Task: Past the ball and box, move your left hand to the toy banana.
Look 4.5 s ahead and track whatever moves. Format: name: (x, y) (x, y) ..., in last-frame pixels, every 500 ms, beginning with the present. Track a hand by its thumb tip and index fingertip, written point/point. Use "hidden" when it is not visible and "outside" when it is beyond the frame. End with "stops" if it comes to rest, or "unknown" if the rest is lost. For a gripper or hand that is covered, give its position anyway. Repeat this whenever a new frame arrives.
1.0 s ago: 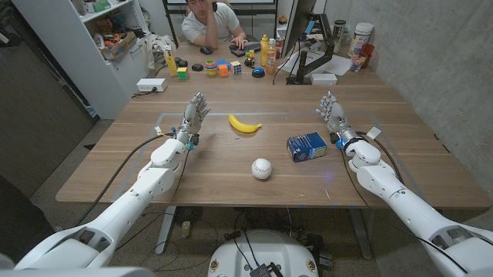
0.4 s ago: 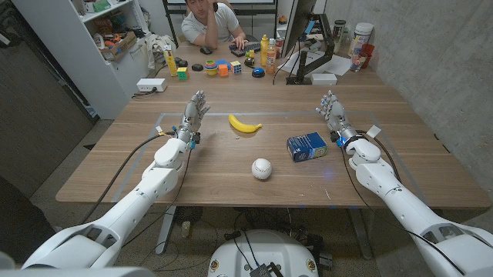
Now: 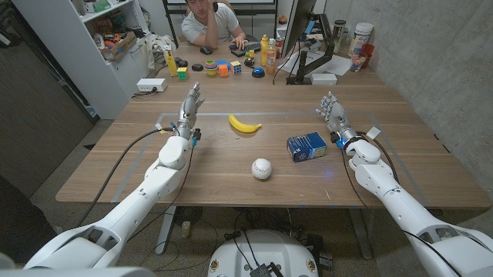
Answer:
left robot hand: (204, 99)/(197, 83) (201, 78)/(196, 70) (221, 70)/(215, 59) (236, 79)/(231, 67) (248, 88)/(244, 76) (251, 101)/(248, 91) (256, 111)/(253, 101) (255, 120)/(253, 112) stops
right robot hand: (317, 110)/(330, 92) (318, 110)/(332, 93) (320, 111)/(334, 93) (323, 111)/(337, 94) stops

